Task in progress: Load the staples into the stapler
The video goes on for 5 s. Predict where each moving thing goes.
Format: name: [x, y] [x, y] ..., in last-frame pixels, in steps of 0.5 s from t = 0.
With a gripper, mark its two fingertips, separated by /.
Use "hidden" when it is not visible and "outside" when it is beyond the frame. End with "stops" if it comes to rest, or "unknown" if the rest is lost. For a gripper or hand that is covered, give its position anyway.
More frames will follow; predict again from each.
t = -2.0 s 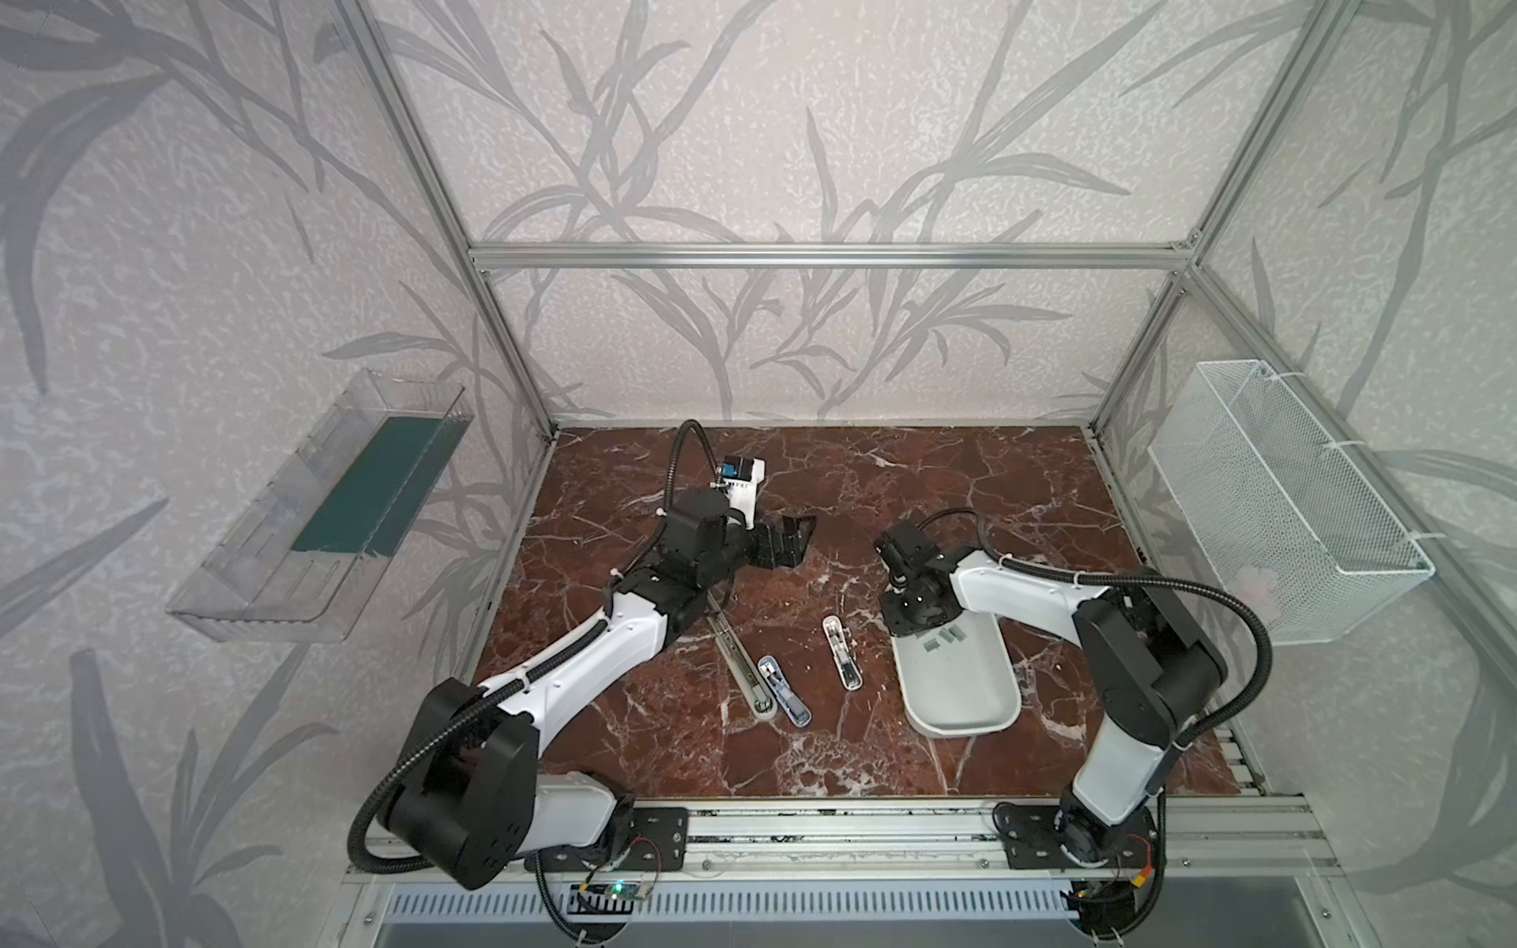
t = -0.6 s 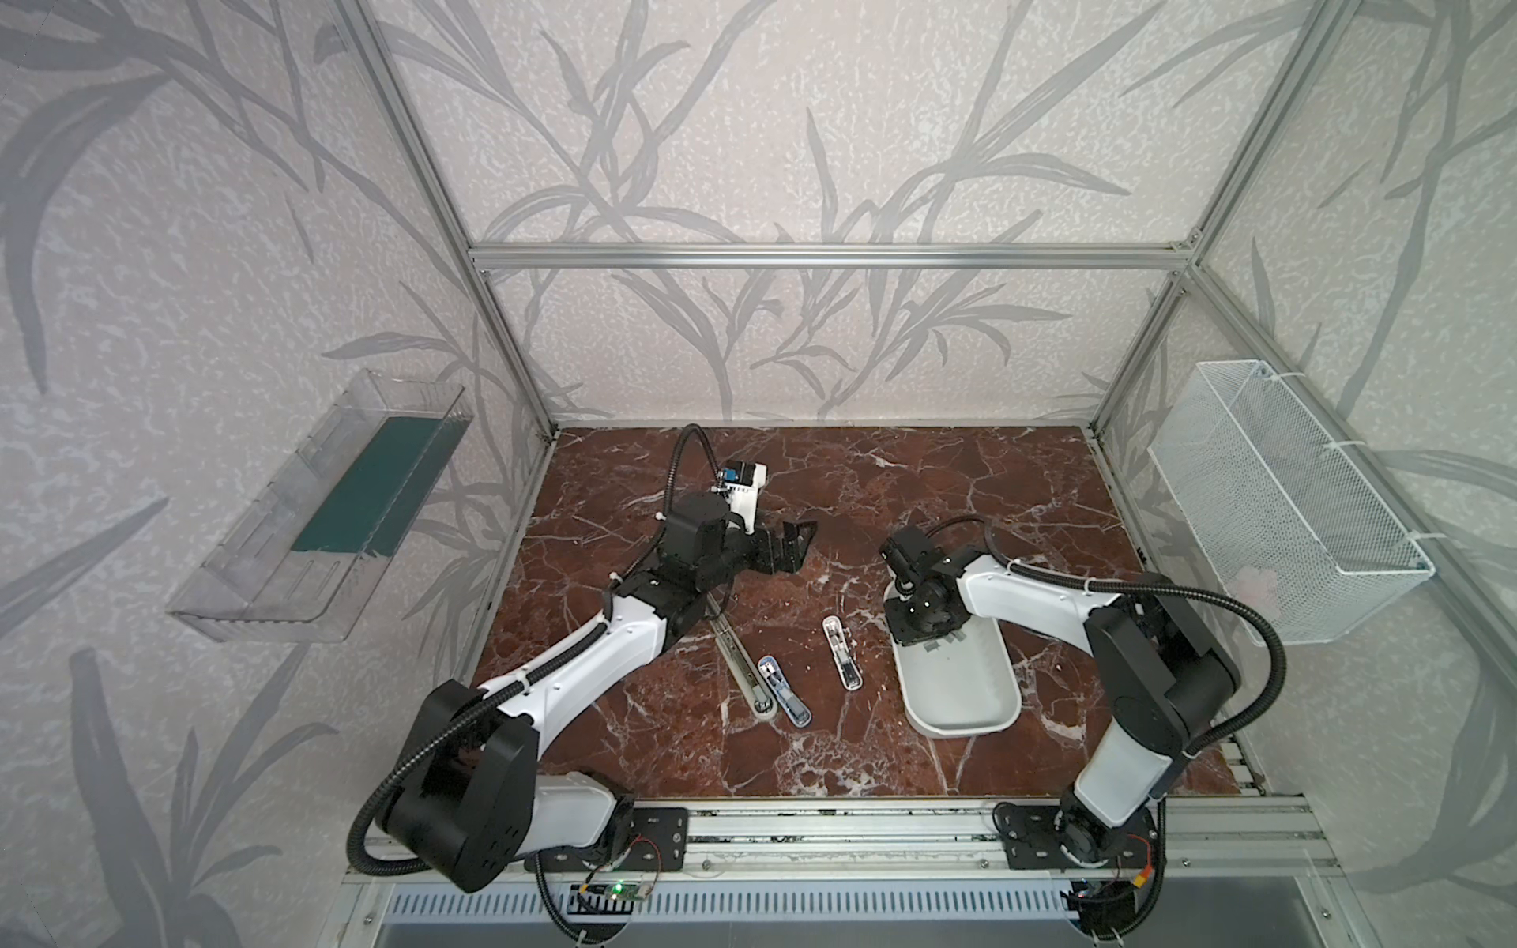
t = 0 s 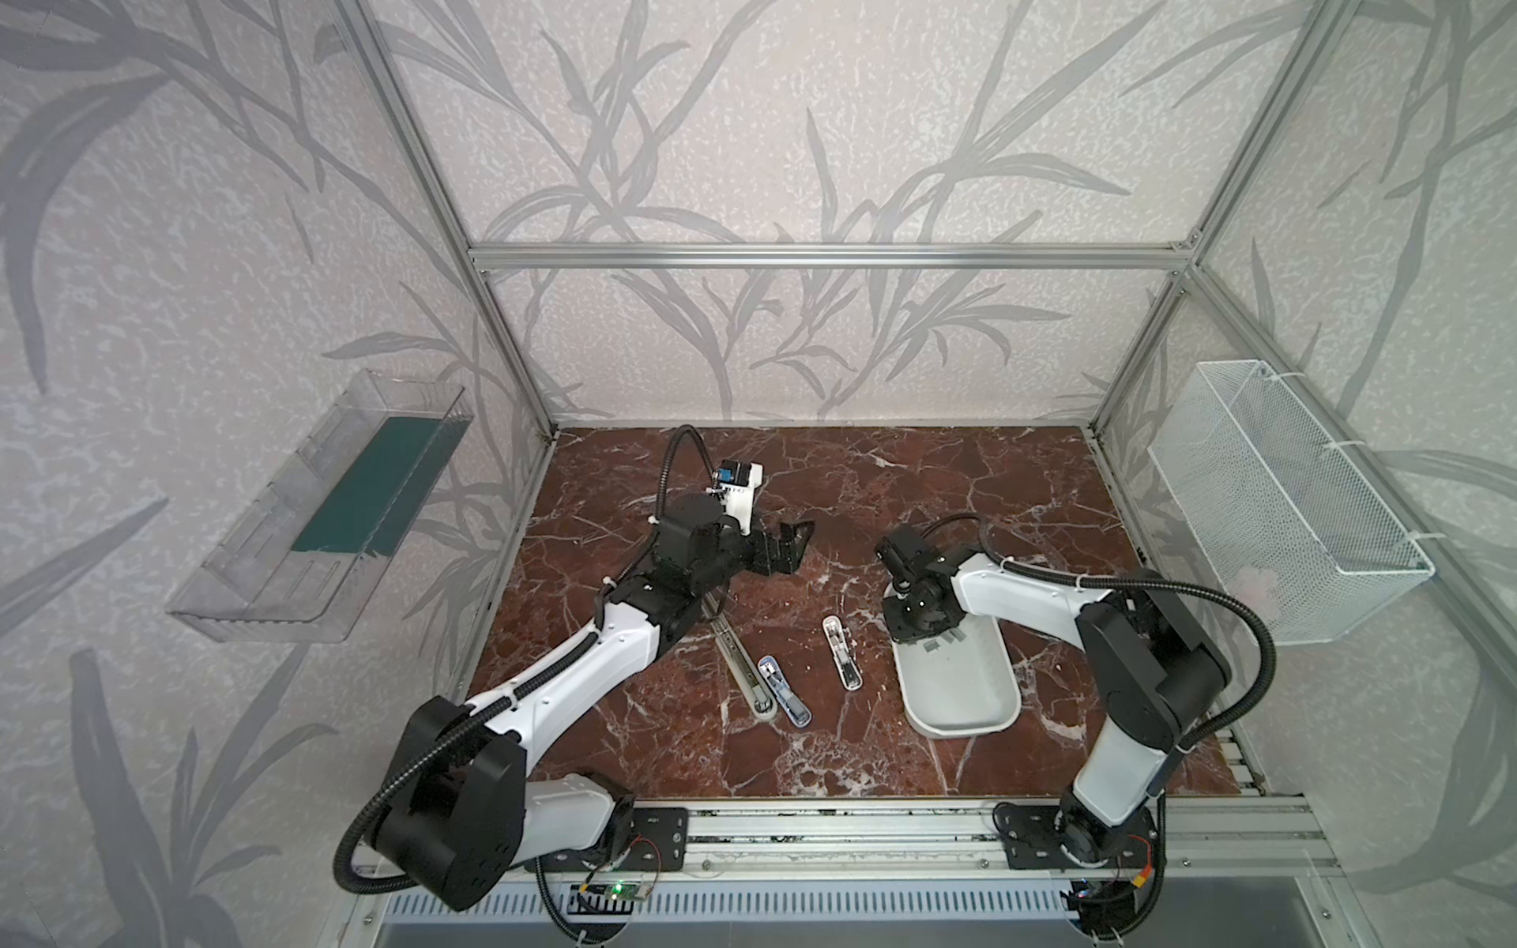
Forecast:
robot's left gripper: [763, 510]/[813, 524] [739, 526]/[793, 531] [736, 567]/[784, 565] stops
robot's right gripper: [902, 631]/[909, 629] [914, 583]/[921, 581] [847, 635]/[852, 632] [837, 651]/[842, 648] stops

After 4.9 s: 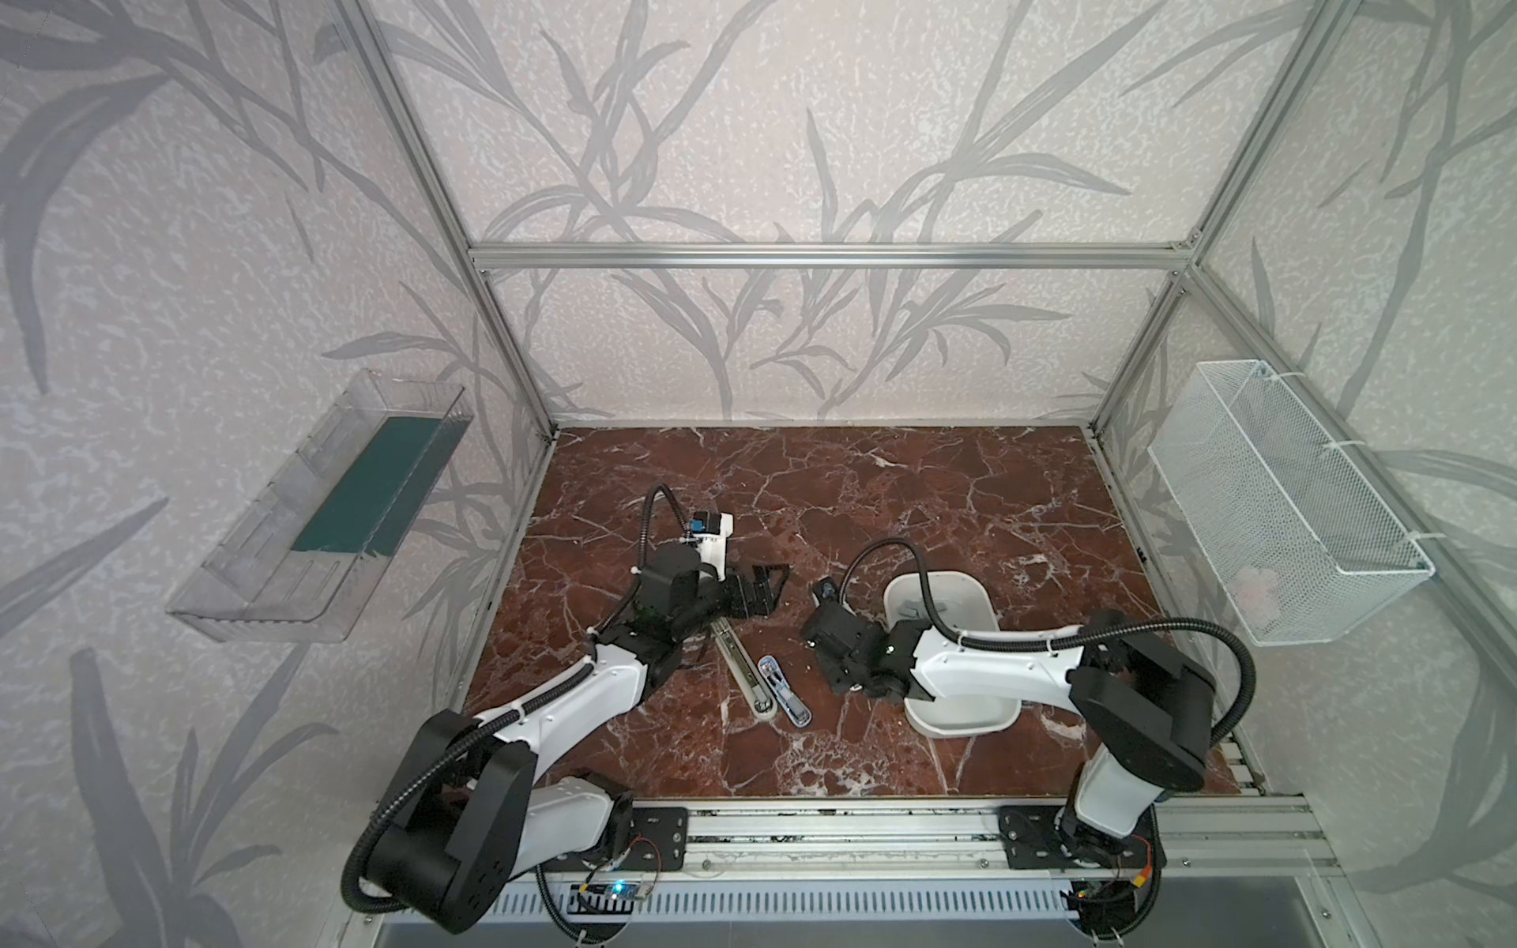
robot's left gripper: [743, 565]/[788, 569] [749, 569]/[794, 576] [776, 585]/[816, 597] [799, 599]/[832, 608] [804, 598]/[837, 607] [807, 603]/[840, 614] [820, 629]/[852, 642] [838, 626]/[859, 633] [851, 626]/[858, 629] [853, 621]/[858, 624] [857, 614]/[862, 618]

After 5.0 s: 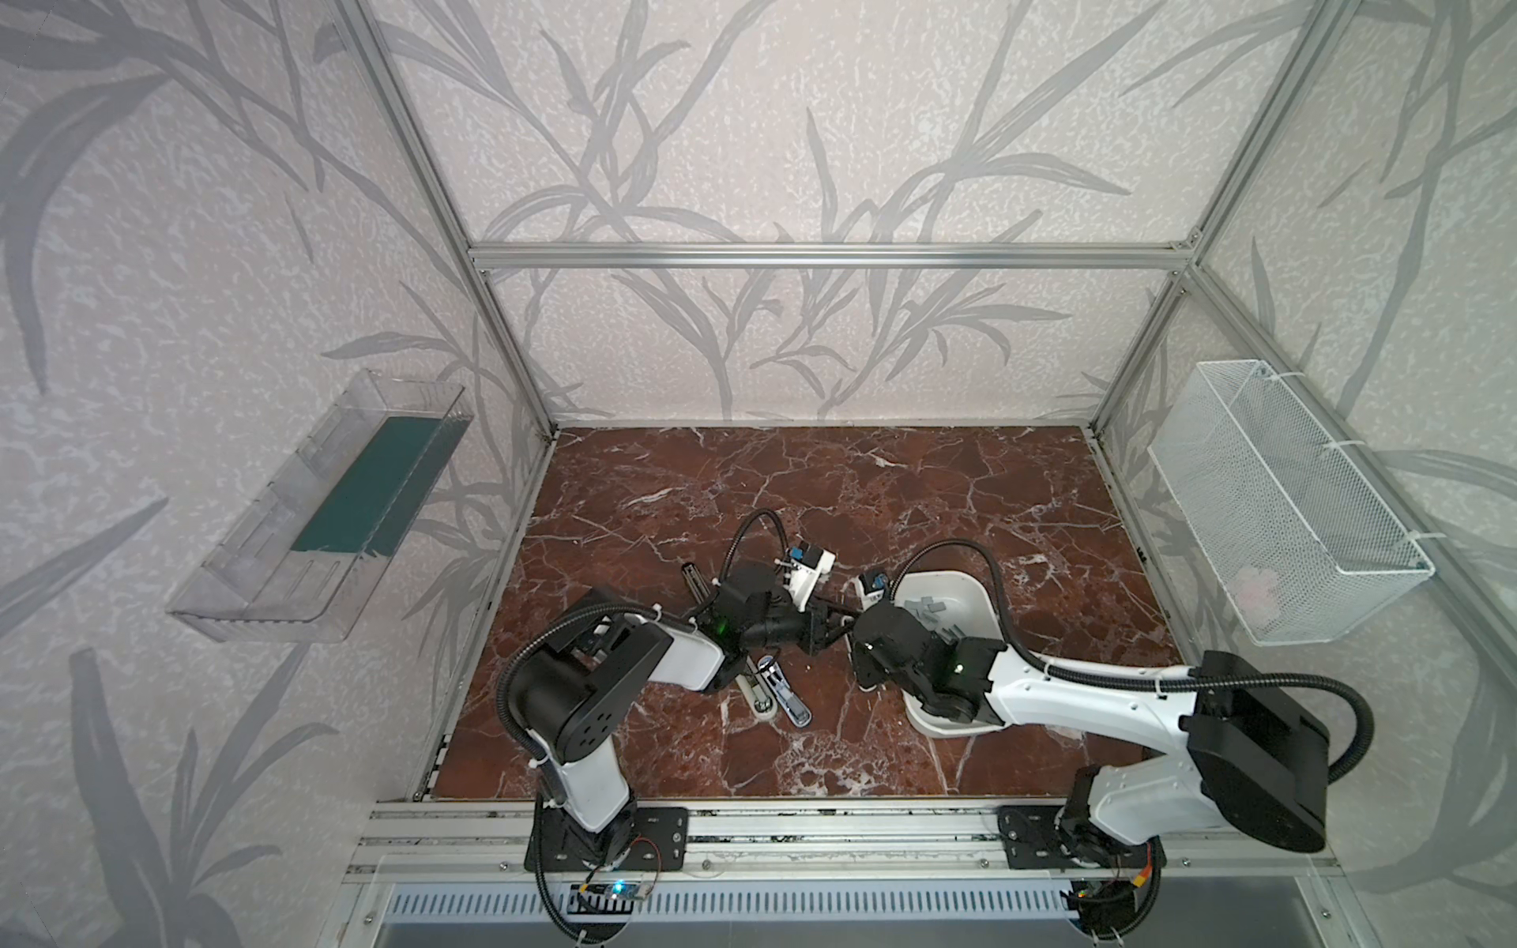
white stapler: [856, 647] [853, 645] [852, 646] [845, 655] [846, 672] [856, 686] stops
robot's left gripper: [857, 614]/[862, 618] [847, 600]/[853, 604] [850, 601]/[856, 606] [835, 608]/[841, 613] [831, 630]/[849, 650] [851, 647]/[859, 655] [838, 621]/[862, 646] [830, 616]/[855, 635] [829, 630]/[852, 643] stops
robot's right gripper: [854, 637]/[866, 633] [854, 645]/[864, 643] [857, 646]/[870, 642] [840, 664]/[857, 657] [851, 676]/[868, 668] [867, 680]/[885, 672] [877, 706]/[898, 692] [869, 720]/[883, 708] [867, 713]/[873, 708] [864, 703]/[870, 699] [862, 694]/[869, 691]

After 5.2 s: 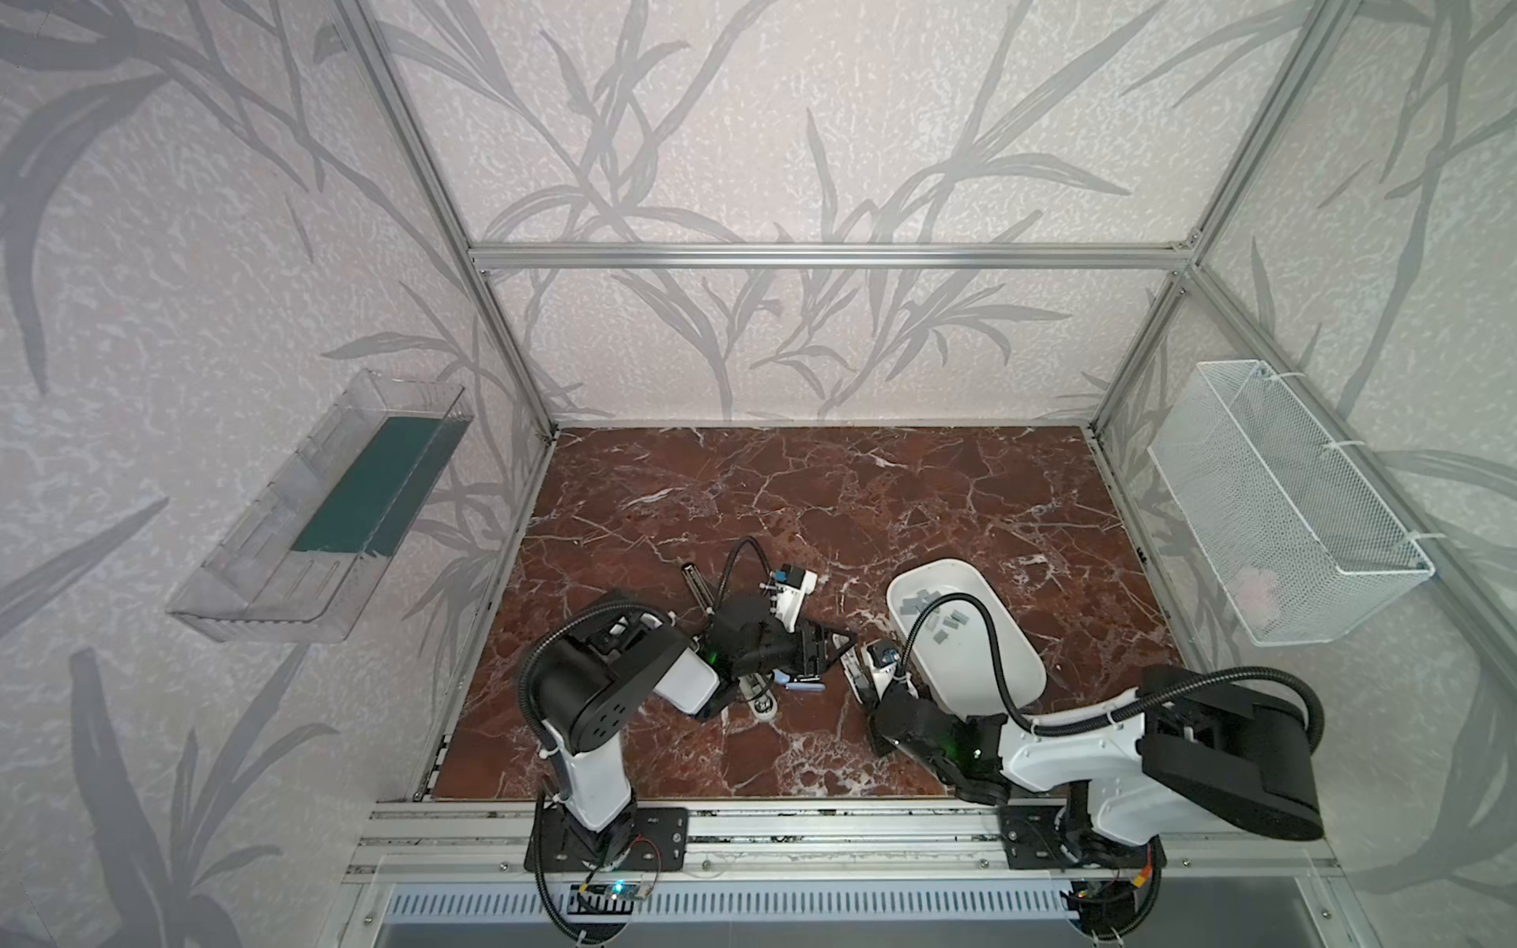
robot's left gripper: [836, 630]/[857, 639] [864, 646]/[877, 656] [866, 652]/[877, 663] [861, 644]/[869, 652] [844, 643]/[851, 649] [841, 649]/[849, 656] [840, 648]/[848, 655] [841, 644]/[848, 650] [834, 634]/[839, 638] [828, 639]/[832, 641] [805, 619]/[812, 623]
robot's right gripper: [861, 692]/[868, 689] [853, 684]/[860, 681] [853, 688]/[870, 680] [870, 682]/[884, 674] [843, 673]/[855, 665] [846, 684]/[855, 678] [846, 664]/[856, 658] [838, 666]/[845, 662] [826, 659]/[833, 654] [823, 649]/[830, 644] [823, 637]/[830, 633]

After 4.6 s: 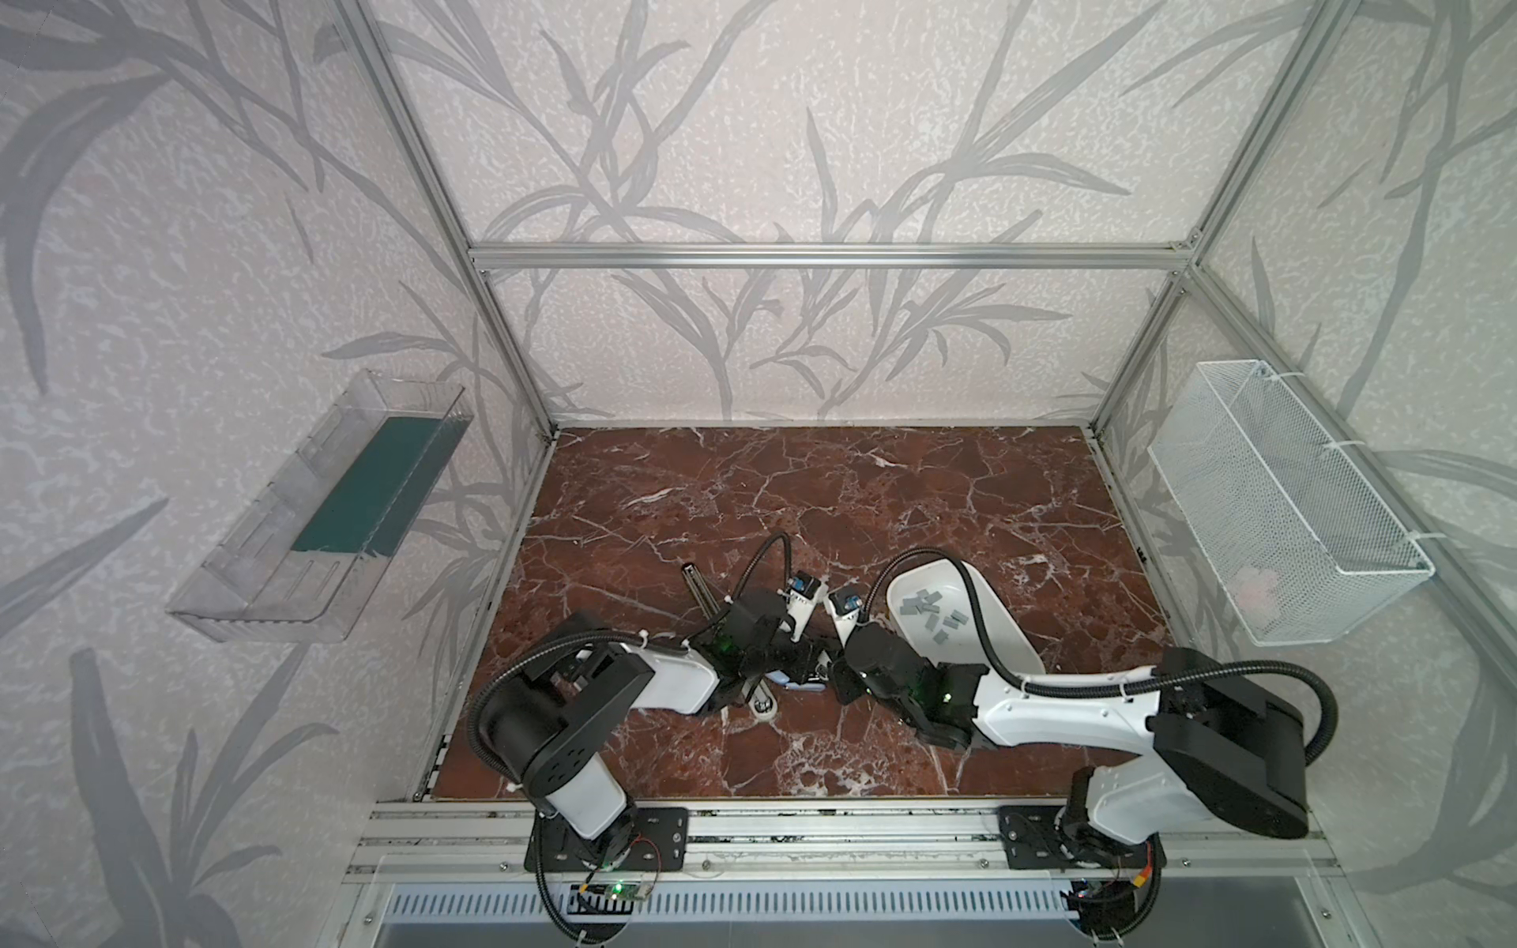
robot's left gripper: [824, 633]/[830, 637] [802, 622]/[810, 626] [797, 627]/[804, 630] [795, 628]/[803, 632] [773, 604]/[786, 609] [759, 608]/[776, 613] [742, 617]/[766, 622] [738, 619]/[763, 623] [737, 620]/[762, 624] [732, 617]/[759, 621] [722, 611]/[751, 612]
robot's right gripper: [824, 642]/[832, 637] [821, 640]/[828, 636] [805, 642]/[811, 639] [807, 636]/[811, 634] [801, 634]/[829, 622] [811, 659]/[855, 642] [834, 655]/[868, 641] [792, 684]/[833, 652] [784, 712]/[809, 681] [793, 704]/[802, 691] [808, 684]/[815, 674]

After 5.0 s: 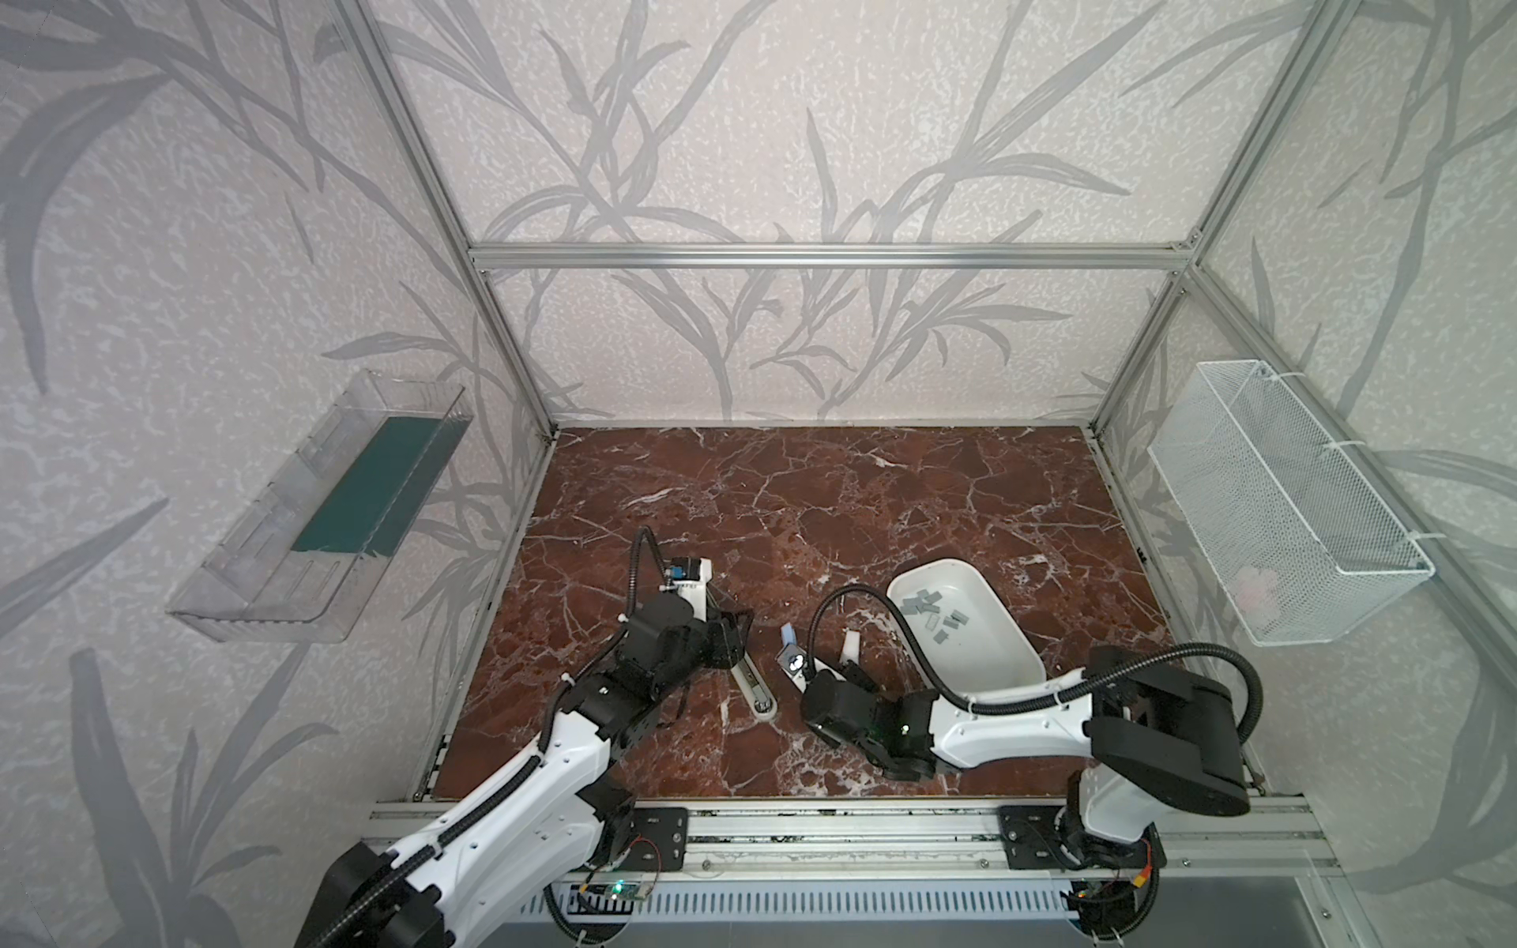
blue stapler: [792, 652] [807, 654] [820, 658] [817, 664] stops
robot's left gripper: [722, 611]/[751, 612] [724, 603]/[753, 604] [724, 604]/[752, 605] [723, 602]/[752, 603] [725, 603]/[753, 604] [757, 615]/[784, 616] [786, 615]/[817, 618] [798, 618]/[824, 620] [804, 619]/[823, 621] [800, 620]/[819, 623] [801, 634]/[822, 637]
robot's right gripper: [808, 684]/[815, 674] [810, 687]/[816, 677] [830, 703]/[836, 689] [820, 715]/[830, 684] [814, 715]/[837, 675] [828, 698]/[850, 677] [814, 720]/[836, 700] [816, 707]/[832, 694] [819, 697]/[827, 691] stops

